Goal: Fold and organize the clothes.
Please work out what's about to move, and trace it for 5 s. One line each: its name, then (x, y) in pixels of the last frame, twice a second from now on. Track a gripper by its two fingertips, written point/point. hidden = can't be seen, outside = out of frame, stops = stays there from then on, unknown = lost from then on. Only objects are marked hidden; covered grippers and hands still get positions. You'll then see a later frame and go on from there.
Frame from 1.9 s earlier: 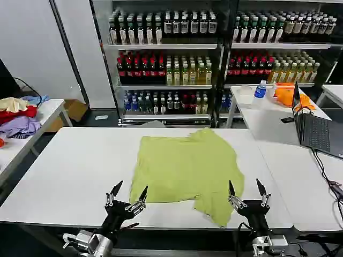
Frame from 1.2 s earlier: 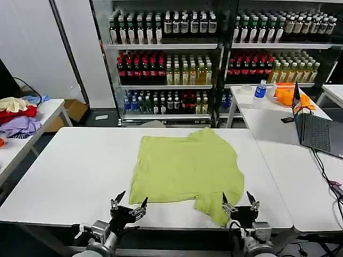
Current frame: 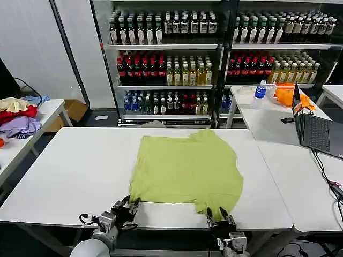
lime green T-shirt: (190, 172) (190, 176) (190, 173) (191, 170) (190, 167) (189, 165) (189, 165) (189, 165) (189, 165) (190, 166) (191, 170)
robot's left gripper: (135, 200)/(135, 201) (136, 202)/(136, 202) (132, 199)/(132, 199) (132, 192)/(133, 192) (136, 181)/(136, 181) (130, 175)/(147, 181) (130, 176)/(146, 182) (133, 179)/(150, 184) (140, 182)/(147, 184) (142, 185)/(142, 185) (138, 188)/(139, 188)
robot's right gripper: (214, 214)/(214, 214) (216, 213)/(216, 213) (225, 203)/(225, 203) (226, 187)/(226, 187) (223, 171)/(223, 171) (211, 172)/(228, 167) (213, 173)/(231, 168) (223, 180)/(241, 177) (229, 188)/(247, 187) (237, 189)/(237, 189) (237, 196)/(237, 196)

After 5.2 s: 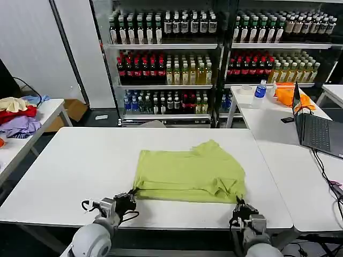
lime green T-shirt: (192, 175) (191, 188) (192, 193) (192, 193) (192, 193) (191, 193) (189, 193) (184, 193) (183, 192) (183, 196) (183, 201)
robot's left gripper: (137, 192)/(137, 192) (119, 203)/(138, 209) (112, 203)/(132, 209) (119, 184)/(136, 189) (130, 166)/(145, 170) (136, 166)/(142, 168) (139, 170)/(140, 170) (138, 168)/(138, 168) (136, 166)/(137, 167) (138, 177)/(138, 177) (139, 190)/(140, 190)
robot's right gripper: (237, 202)/(237, 202) (230, 215)/(251, 212) (233, 204)/(255, 201) (226, 173)/(245, 171) (216, 155)/(232, 154) (208, 153)/(219, 152) (210, 156)/(210, 156) (211, 153)/(211, 153) (215, 148)/(215, 148) (219, 162)/(219, 162) (225, 173)/(225, 173)

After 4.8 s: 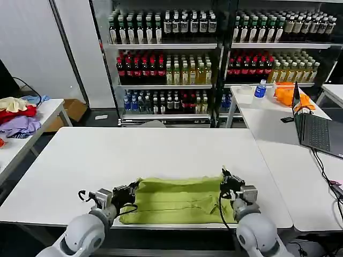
lime green T-shirt: (182, 200) (184, 203) (184, 203) (184, 203) (184, 203) (183, 203) (167, 198) (136, 188) (146, 190) (156, 193) (160, 196)
robot's left gripper: (139, 185)/(139, 185) (132, 193)/(147, 199) (125, 190)/(143, 195) (121, 197)/(139, 200) (133, 203)/(134, 203) (133, 204)/(134, 204) (116, 189)/(116, 189) (86, 163)/(86, 163) (118, 163)/(118, 163) (153, 174)/(153, 174) (169, 185)/(183, 182)
robot's right gripper: (223, 171)/(223, 171) (218, 178)/(229, 177) (215, 184)/(234, 182) (220, 188)/(240, 186) (222, 191)/(242, 189) (221, 191)/(241, 189) (223, 188)/(243, 187) (223, 186)/(243, 185) (222, 188)/(242, 186) (221, 186)/(241, 185) (220, 186)/(240, 185)

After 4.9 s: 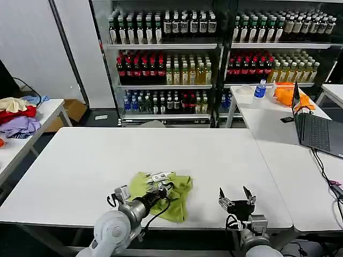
lime green T-shirt: (160, 195) (160, 196) (160, 196) (160, 196) (161, 196) (162, 196) (137, 184) (89, 162) (93, 167) (132, 175) (155, 176)
robot's left gripper: (167, 186)/(181, 183) (169, 181)/(183, 178) (138, 179)/(152, 176) (134, 186)/(148, 183) (145, 186)/(146, 186) (145, 189)/(146, 189) (133, 177)/(133, 177) (74, 136)/(74, 136) (116, 170)/(117, 171) (158, 175)/(159, 175) (175, 162)/(191, 166)
robot's right gripper: (220, 187)/(240, 185) (220, 186)/(240, 184) (221, 187)/(241, 186) (223, 188)/(244, 187) (226, 190)/(246, 189) (227, 191)/(249, 190) (230, 189)/(251, 188) (226, 185)/(248, 184) (225, 187)/(246, 186) (228, 189)/(250, 188) (228, 187)/(249, 186)

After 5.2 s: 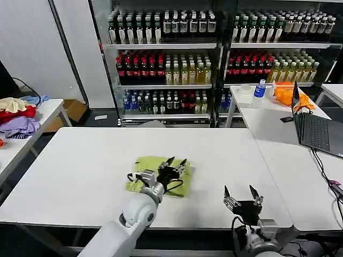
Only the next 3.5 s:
robot's left gripper: (173, 159)/(190, 162) (131, 156)/(148, 157) (113, 160)/(131, 160) (111, 160)/(129, 160) (111, 159)/(129, 159) (113, 160)/(131, 160) (113, 155)/(131, 157) (111, 156)/(130, 159)
robot's right gripper: (224, 184)/(245, 184) (200, 169)/(217, 171) (186, 161)/(186, 161) (183, 159)/(183, 159) (177, 152)/(191, 154) (183, 144)/(199, 142) (200, 157)/(218, 155) (214, 171)/(235, 169)

